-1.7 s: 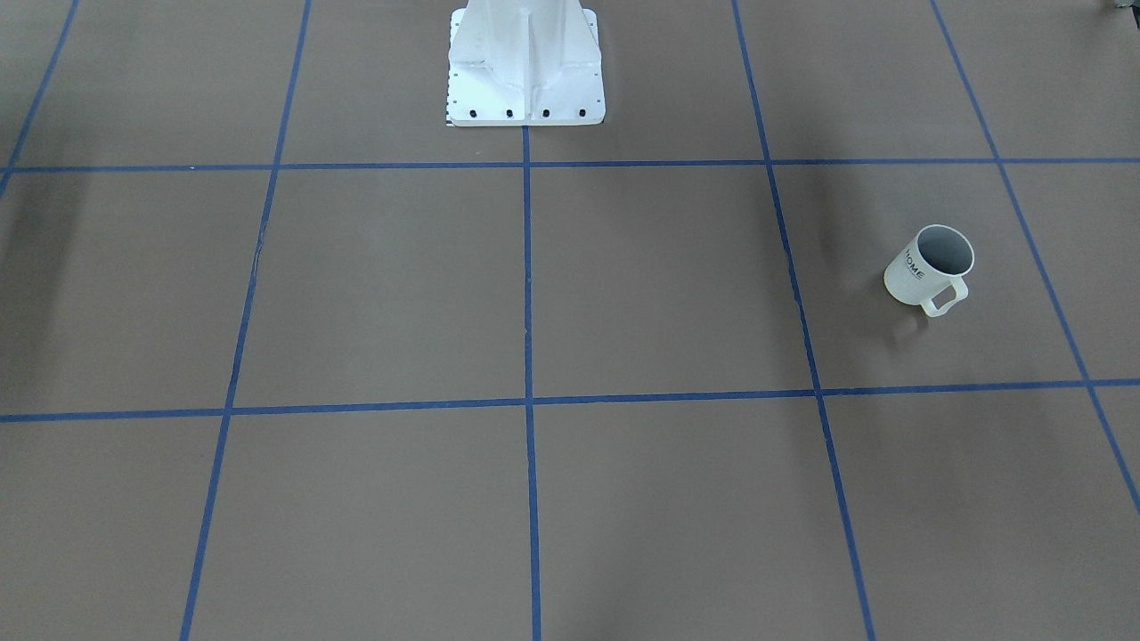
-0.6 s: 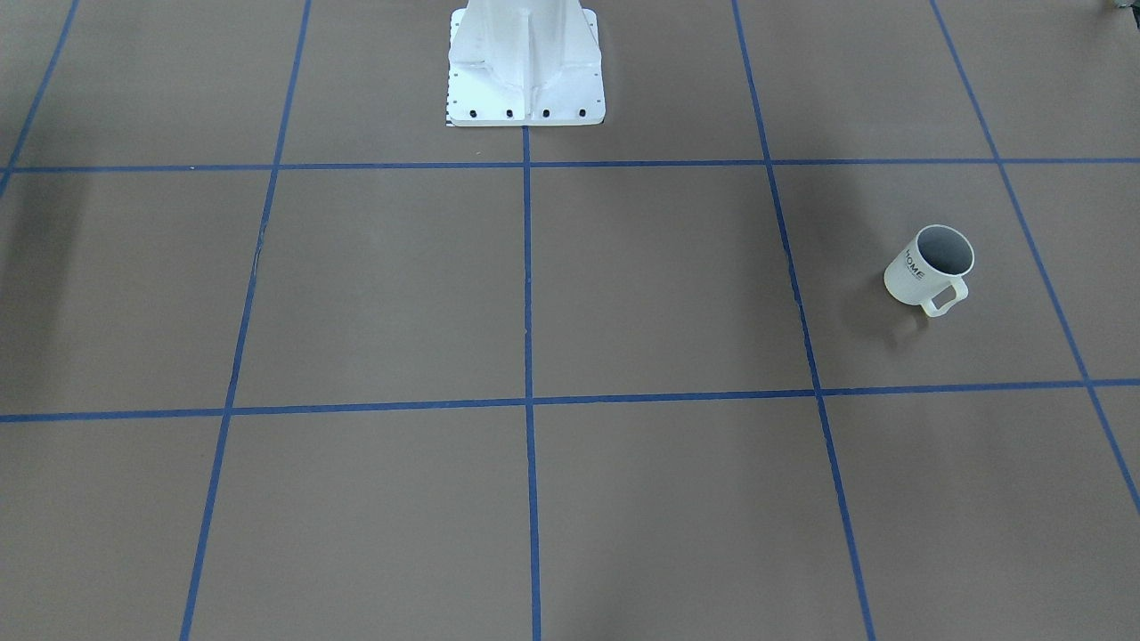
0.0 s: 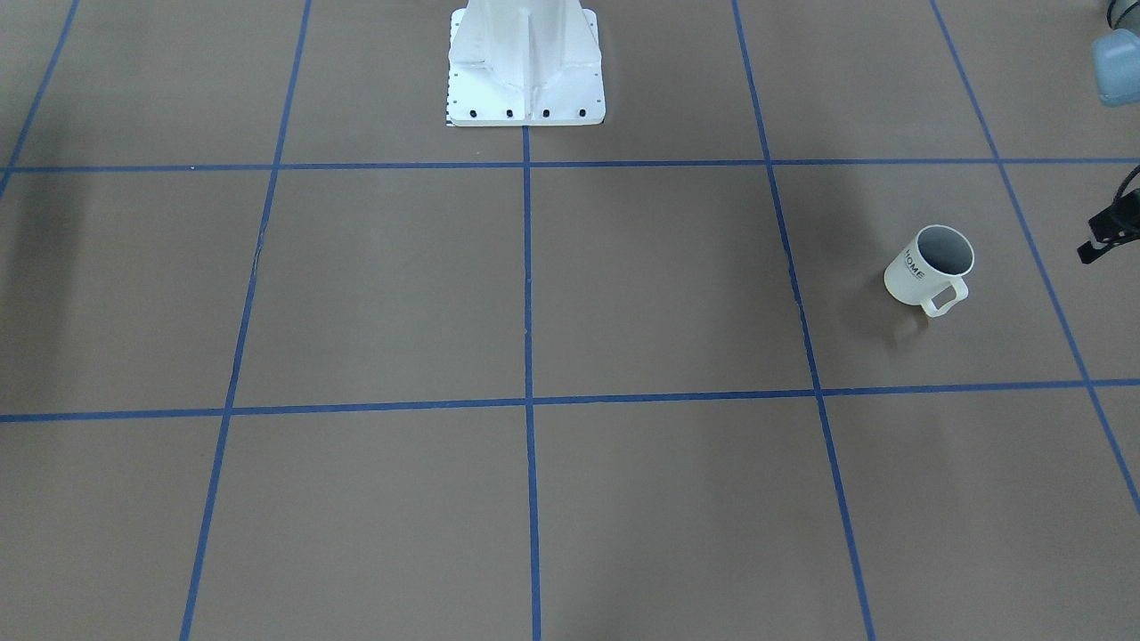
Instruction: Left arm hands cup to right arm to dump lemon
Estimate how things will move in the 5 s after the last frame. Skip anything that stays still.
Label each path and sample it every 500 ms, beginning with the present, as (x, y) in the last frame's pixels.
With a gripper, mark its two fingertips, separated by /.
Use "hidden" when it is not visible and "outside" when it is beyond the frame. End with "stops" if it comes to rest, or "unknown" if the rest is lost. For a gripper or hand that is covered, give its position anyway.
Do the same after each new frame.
white mug: (928, 269) (928, 269) (928, 269) (928, 269) (928, 269) (920, 274) (903, 285) (828, 309) (720, 346) (616, 377) (575, 372)
yellow-green lemon: hidden hidden hidden hidden hidden hidden hidden hidden (713, 347) (609, 383) (567, 376)
robot's left gripper: outside/(1084, 259) (1049, 251)/(993, 252) (1016, 251)/(961, 255) (998, 253)/(943, 257) (976, 262)/(944, 264) (944, 260)/(942, 260) (940, 275)/(937, 276) (885, 284)/(883, 285) (744, 331)/(742, 333) (641, 357)/(639, 359) (602, 353)/(599, 355)
robot's right gripper: outside outside outside outside outside outside outside (12, 345)/outside (206, 363)/(118, 405) (367, 326)/(293, 363) (442, 277)/(378, 318)

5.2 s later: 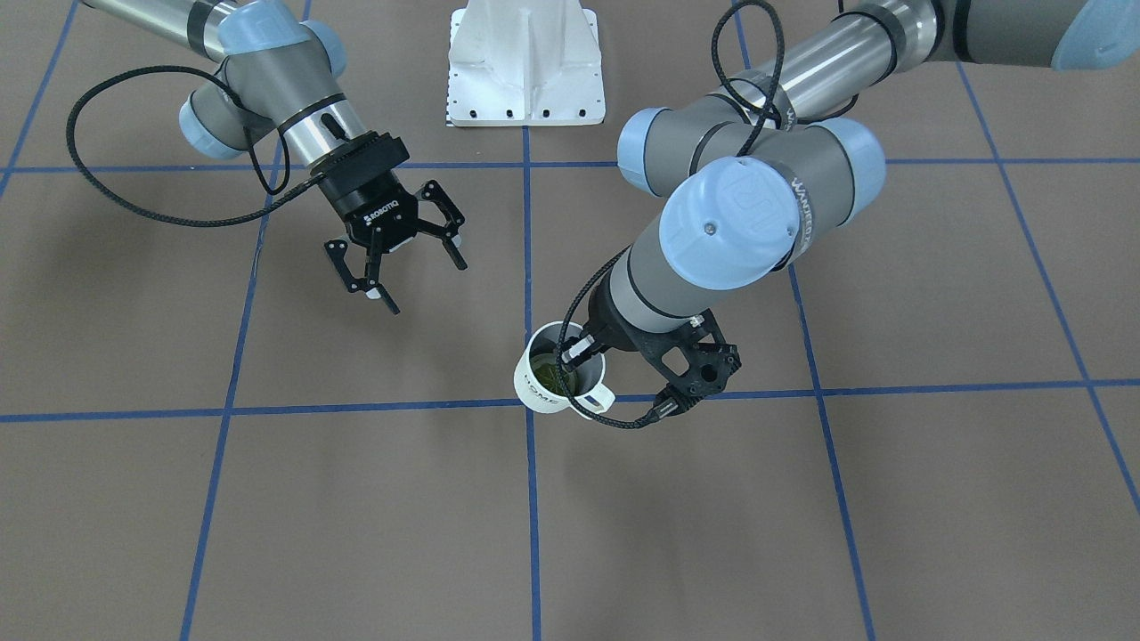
white mug: (559, 370) (532, 348) (508, 329) (491, 315) (473, 301) (451, 295) (424, 299) (397, 302) (221, 288) hidden hidden
yellow-green lemon: (550, 374) (524, 353) (501, 334) (487, 322) (472, 309) (452, 305) (426, 308) (400, 312) (232, 298) hidden hidden
robot's left gripper: (585, 349)/(583, 351) (559, 332)/(556, 334) (530, 308)/(527, 309) (502, 286)/(499, 288) (491, 277)/(488, 278) (490, 275)/(487, 277) (512, 274)/(463, 294) (558, 304)/(491, 336) (593, 327)/(528, 362) (601, 322)/(537, 357) (601, 321)/(537, 355)
robot's right gripper: (465, 268)/(403, 309) (493, 268)/(433, 309) (497, 278)/(436, 318) (500, 283)/(439, 323) (502, 284)/(442, 323) (500, 290)/(445, 326) (498, 293)/(443, 327) (471, 303)/(414, 335) (267, 305)/(191, 330) (68, 253)/outside outside

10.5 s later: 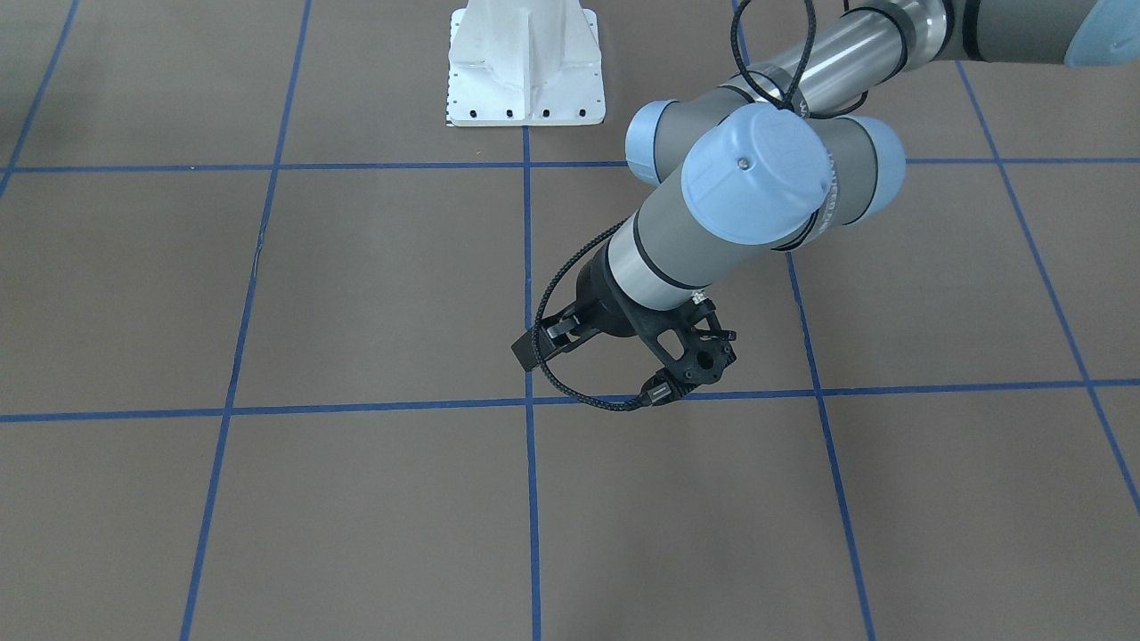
white mug: hidden hidden hidden hidden hidden hidden hidden hidden hidden (401, 337) (445, 339)
robot's left gripper: (593, 328)/(529, 361) (592, 328)/(528, 361) (592, 327)/(527, 360) (593, 328)/(529, 361) (598, 332)/(534, 364) (603, 336)/(538, 367) (610, 342)/(545, 373) (614, 346)/(548, 375) (625, 351)/(558, 380) (644, 354)/(575, 384) (623, 343)/(553, 365)
robot's right gripper: outside outside outside outside outside outside outside (203, 415)/(107, 427) (330, 382)/(246, 392) (427, 353)/(352, 359) (478, 355)/(407, 361)

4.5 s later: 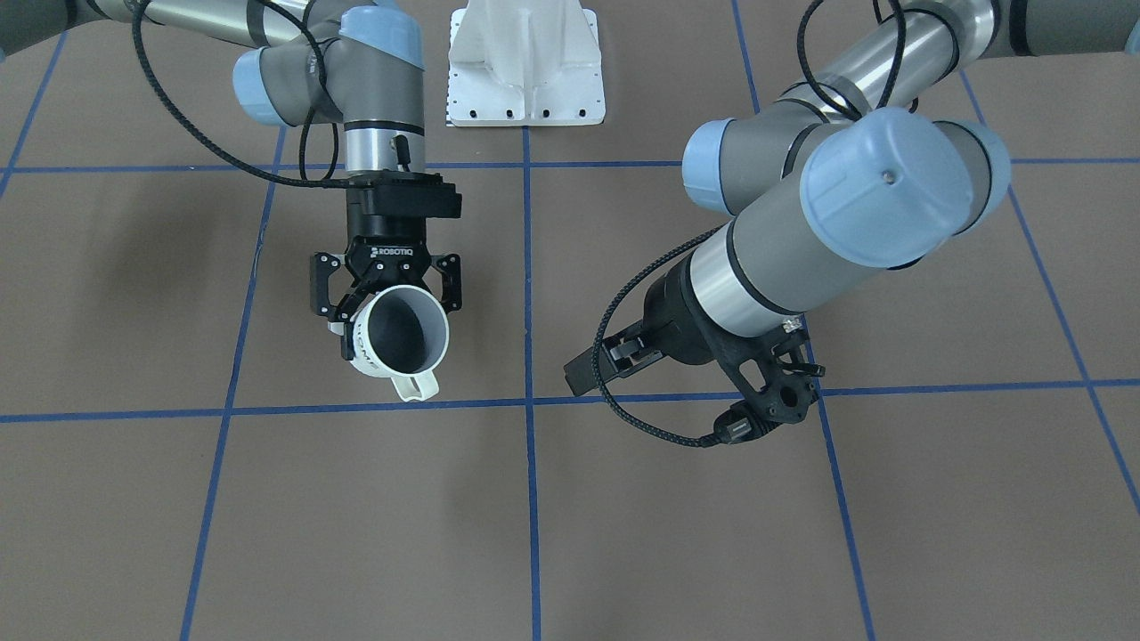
white mug: (401, 337) (445, 339) (466, 339) (470, 338) (473, 336) (474, 335) (475, 335) (476, 339) (481, 347) (524, 374) (657, 442)
robot's left gripper: (644, 354)/(575, 384) (623, 343)/(553, 365) (578, 312)/(508, 324) (559, 310)/(501, 320) (550, 328)/(499, 337) (537, 330)/(494, 337) (527, 330)/(500, 335) (519, 332)/(508, 334) (515, 332)/(512, 333) (545, 359)/(542, 360) (664, 444)/(661, 445)
robot's right gripper: (426, 353)/(351, 359) (477, 355)/(407, 361) (494, 355)/(423, 361) (497, 354)/(426, 360) (500, 351)/(430, 357) (501, 350)/(431, 356) (502, 349)/(432, 355) stops

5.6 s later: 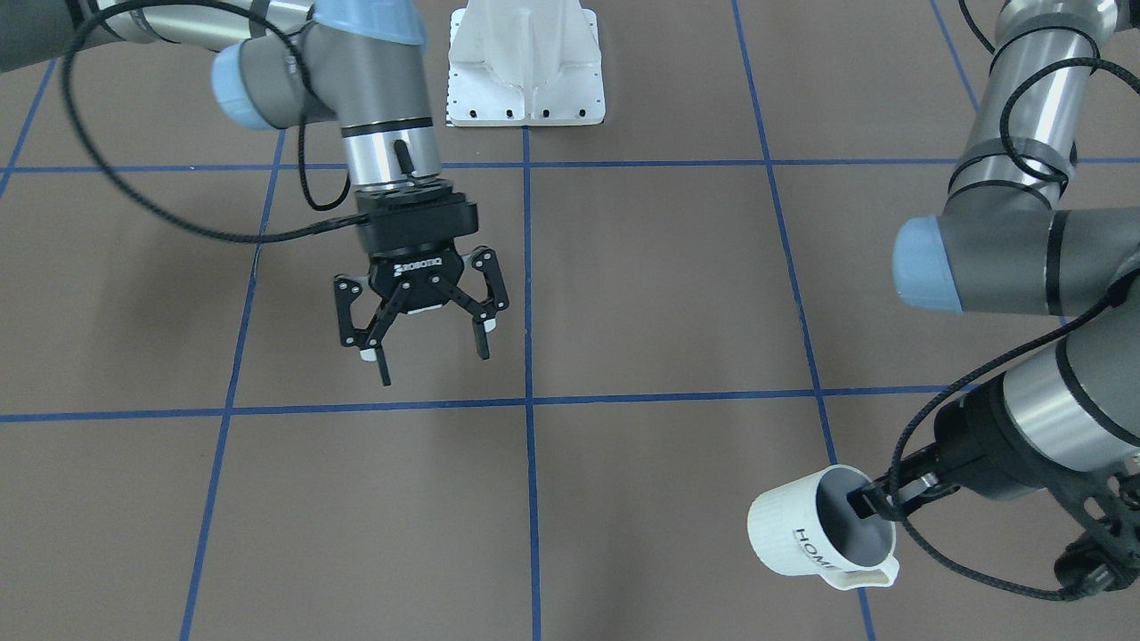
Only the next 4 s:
white mug: (821, 527) (888, 433) (956, 339) (956, 295) (946, 280) stops
robot's left gripper: (875, 501)/(872, 503) (959, 410)/(956, 412) (1009, 314)/(1006, 314) (986, 285)/(983, 285) (981, 262)/(971, 264) (999, 243)/(950, 253) (1085, 249)/(1016, 245) outside/(1129, 237) outside
robot's right gripper: (464, 362)/(372, 390) (300, 347)/(200, 374) (139, 273)/(33, 284) (53, 217)/outside (36, 215)/outside (32, 218)/outside outside outside outside

